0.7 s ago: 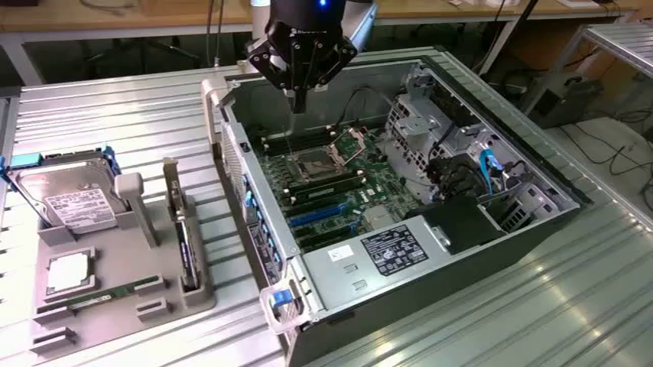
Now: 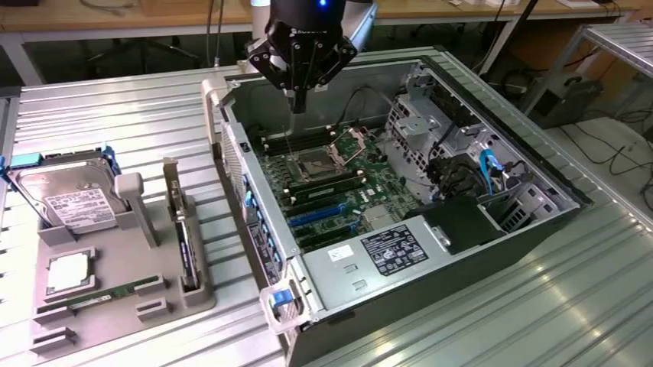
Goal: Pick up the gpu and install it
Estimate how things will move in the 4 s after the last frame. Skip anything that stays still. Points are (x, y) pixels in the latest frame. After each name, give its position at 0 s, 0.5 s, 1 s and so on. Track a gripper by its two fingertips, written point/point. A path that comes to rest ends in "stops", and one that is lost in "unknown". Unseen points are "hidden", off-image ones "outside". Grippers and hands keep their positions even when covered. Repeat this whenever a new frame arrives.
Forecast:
gripper: (298, 109)/(297, 109) (296, 110)/(296, 110) (280, 115)/(279, 115) (258, 122)/(257, 122) (242, 130)/(241, 130) (221, 141)/(220, 141) (205, 152)/(205, 153) (194, 163)/(193, 163) (180, 177)/(180, 177)

